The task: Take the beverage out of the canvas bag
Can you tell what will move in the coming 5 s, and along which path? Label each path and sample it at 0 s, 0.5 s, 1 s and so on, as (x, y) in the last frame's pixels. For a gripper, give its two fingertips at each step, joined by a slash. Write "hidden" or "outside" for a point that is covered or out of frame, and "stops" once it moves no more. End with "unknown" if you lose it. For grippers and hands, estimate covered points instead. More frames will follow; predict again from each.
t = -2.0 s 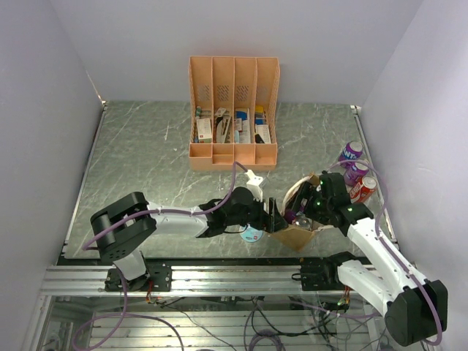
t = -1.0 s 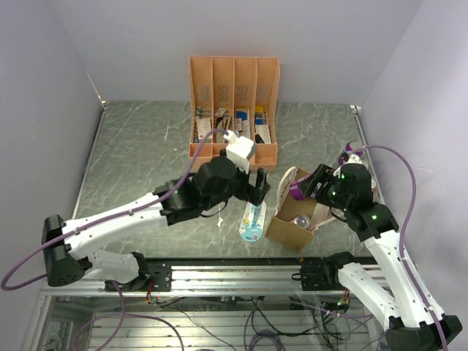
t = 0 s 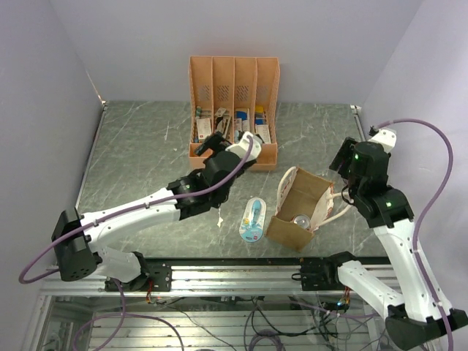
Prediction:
robot's left gripper: (209, 136)/(232, 152) (191, 127)/(215, 139) (194, 128)/(218, 140) (193, 127)/(217, 139) (193, 127)/(217, 139) (193, 128)/(217, 139) (195, 127)/(220, 138) stops
robot's right gripper: (340, 155)/(360, 163) (366, 173)/(381, 188) (365, 200)/(375, 217) (362, 197)/(370, 214) (365, 200)/(373, 216) (364, 202)/(372, 218) (368, 189)/(381, 214) (368, 156)/(387, 179) (305, 169)/(325, 178) (286, 206)/(310, 213) (285, 223)/(311, 228)

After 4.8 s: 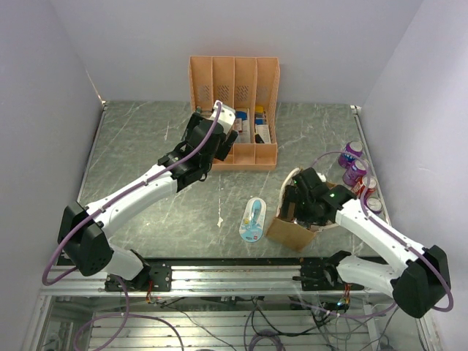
red cola can: (301, 224) hidden (301, 225) (299, 216) (304, 201) (322, 178) (337, 156) (322, 164) (319, 169) stops
robot's right gripper: (283, 216)/(309, 222) (287, 229)/(310, 233) (288, 224)/(306, 227) (287, 210)/(305, 213) (293, 193)/(311, 198) (314, 168)/(334, 173) (326, 151)/(344, 158) (312, 158)/(328, 162) (309, 168)/(325, 171) (311, 170)/(327, 173) (311, 153)/(334, 156)

